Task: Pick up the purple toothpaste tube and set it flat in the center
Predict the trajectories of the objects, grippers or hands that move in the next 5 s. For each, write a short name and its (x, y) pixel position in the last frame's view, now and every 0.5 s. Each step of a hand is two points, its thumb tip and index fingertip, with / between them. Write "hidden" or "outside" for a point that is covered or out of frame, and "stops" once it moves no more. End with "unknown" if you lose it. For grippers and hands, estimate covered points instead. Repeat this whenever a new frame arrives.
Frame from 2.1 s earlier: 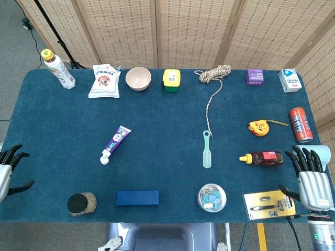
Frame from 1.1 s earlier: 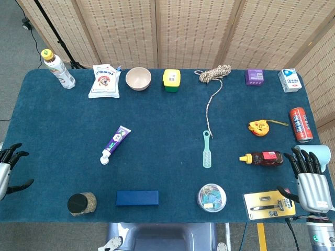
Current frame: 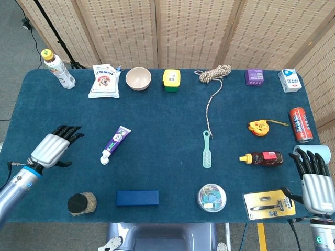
purple toothpaste tube: (116, 143) (116, 143) (116, 143) (123, 142) (130, 142) (120, 147) (108, 152) (110, 151) (118, 146) (119, 144) (119, 144)
left robot hand: (72, 163)/(84, 135) (85, 156)/(100, 127) (99, 154)/(115, 126) (112, 155)/(130, 128) (123, 155)/(138, 136) (114, 158)/(126, 142) (102, 164)/(115, 145) (109, 163)/(126, 137) (124, 154)/(137, 131) (124, 155)/(131, 136) (123, 152)/(129, 138)
right robot hand: (282, 188)/(289, 154) (285, 189)/(293, 156) (287, 189)/(296, 156) (292, 191)/(304, 158) (295, 194)/(307, 161) (294, 193)/(307, 160) (292, 193)/(305, 160) (293, 194)/(306, 160) (296, 195)/(310, 162) stops

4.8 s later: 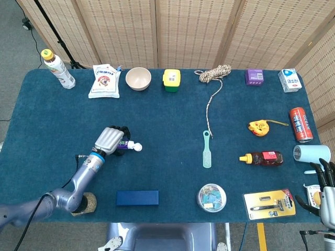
purple toothpaste tube: (119, 144) (119, 143) (120, 140) (119, 132) (119, 127) (119, 127) (120, 128) (115, 133) (115, 133) (112, 137) (111, 138)
left robot hand: (122, 154)/(129, 139) (125, 150)/(130, 136) (126, 145)/(133, 118) (126, 139)/(131, 117) (125, 137)/(129, 122) (125, 135)/(128, 118) (130, 141)/(133, 123) (125, 147)/(129, 132) (119, 143)/(124, 131) (116, 147)/(121, 136) (116, 148)/(121, 137)
right robot hand: (296, 196)/(310, 163) (297, 197)/(312, 164) (299, 199)/(316, 166) (302, 200)/(320, 167) (303, 200)/(321, 167) (304, 201)/(323, 168) (308, 202)/(328, 170) stops

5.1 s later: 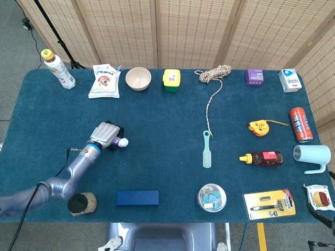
purple toothpaste tube: (110, 138) (111, 137) (110, 138) (108, 138) (108, 136) (106, 133) (109, 134) (116, 134) (125, 134) (132, 135) (138, 134)
left robot hand: (116, 147)/(121, 136) (117, 146)/(122, 135) (116, 145)/(120, 135) (114, 145)/(118, 135) (116, 143)/(119, 133) (113, 141)/(117, 130) (117, 141)/(121, 131) (123, 141)/(127, 131) (131, 141)/(137, 132) (137, 142)/(143, 133) (142, 140)/(149, 131)
right robot hand: (307, 203)/(329, 172) (307, 204)/(330, 173) (306, 204)/(329, 173) (306, 203)/(329, 172) (305, 201)/(327, 170) (298, 193)/(319, 161) (289, 186)/(306, 152) (273, 177)/(287, 141) (241, 167)/(244, 134) (214, 166)/(211, 143) (206, 167)/(200, 139)

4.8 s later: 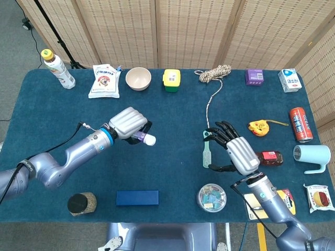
purple toothpaste tube: (136, 134) (141, 133) (148, 133) (155, 133) (159, 132) (161, 132) (161, 132) (159, 131) (153, 128) (149, 124) (156, 126)
left robot hand: (140, 141)/(147, 132) (145, 139)/(152, 130) (152, 139)/(159, 130) (159, 139)/(166, 129) (163, 138)/(170, 129) (164, 138)/(171, 128) (165, 138)/(172, 128) (163, 137)/(169, 128) (156, 134)/(162, 125) (153, 131)/(158, 121) (159, 133)/(165, 123)
right robot hand: (209, 166)/(203, 140) (202, 167)/(195, 137) (196, 167)/(189, 137) (190, 166)/(183, 137) (187, 167)/(180, 137) (187, 166)/(179, 137) (185, 167)/(178, 141) (187, 166)/(181, 136) (188, 163)/(187, 127) (199, 151)/(193, 120) (209, 136)/(198, 115)

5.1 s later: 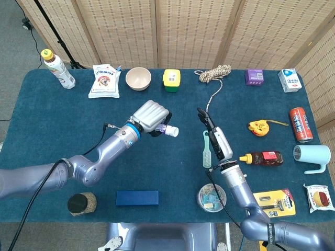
purple toothpaste tube: (158, 127) (163, 130) (170, 132) (177, 134) (181, 135) (183, 136) stops
left robot hand: (161, 133)/(166, 123) (167, 136)/(174, 126) (174, 138)/(180, 128) (182, 141)/(188, 130) (186, 141)/(192, 131) (189, 142)/(196, 132) (192, 143)/(198, 133) stops
right robot hand: (210, 133)/(198, 115) (211, 124)/(204, 110) (215, 121)/(209, 107) (213, 121)/(207, 107) (211, 121)/(204, 110) (214, 119)/(201, 114) (217, 119)/(200, 113) (216, 121)/(202, 112) (215, 123)/(201, 112) (214, 124)/(201, 112) (213, 124)/(200, 112)

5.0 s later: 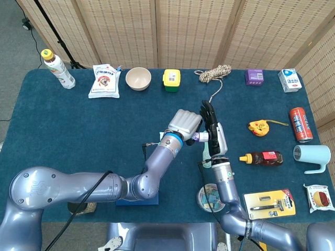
purple toothpaste tube: (185, 136) (185, 136) (185, 136) (183, 137) (171, 140) (152, 149) (145, 148) (147, 148) stops
left robot hand: (194, 142)/(198, 131) (194, 141)/(199, 131) (194, 140)/(199, 130) (193, 142)/(198, 132) (179, 146)/(185, 136) (159, 154)/(165, 144) (151, 152)/(159, 140) (136, 137)/(145, 121) (100, 135)/(107, 115) (54, 147)/(58, 132) (31, 159)/(36, 149)
right robot hand: (214, 124)/(200, 112) (216, 124)/(200, 111) (218, 123)/(200, 111) (219, 122)/(204, 110) (225, 120)/(213, 108) (229, 121)/(222, 109) (232, 121)/(229, 108) (237, 121)/(239, 108) (238, 133)/(252, 105) (255, 149)/(270, 113) (271, 165)/(286, 129)

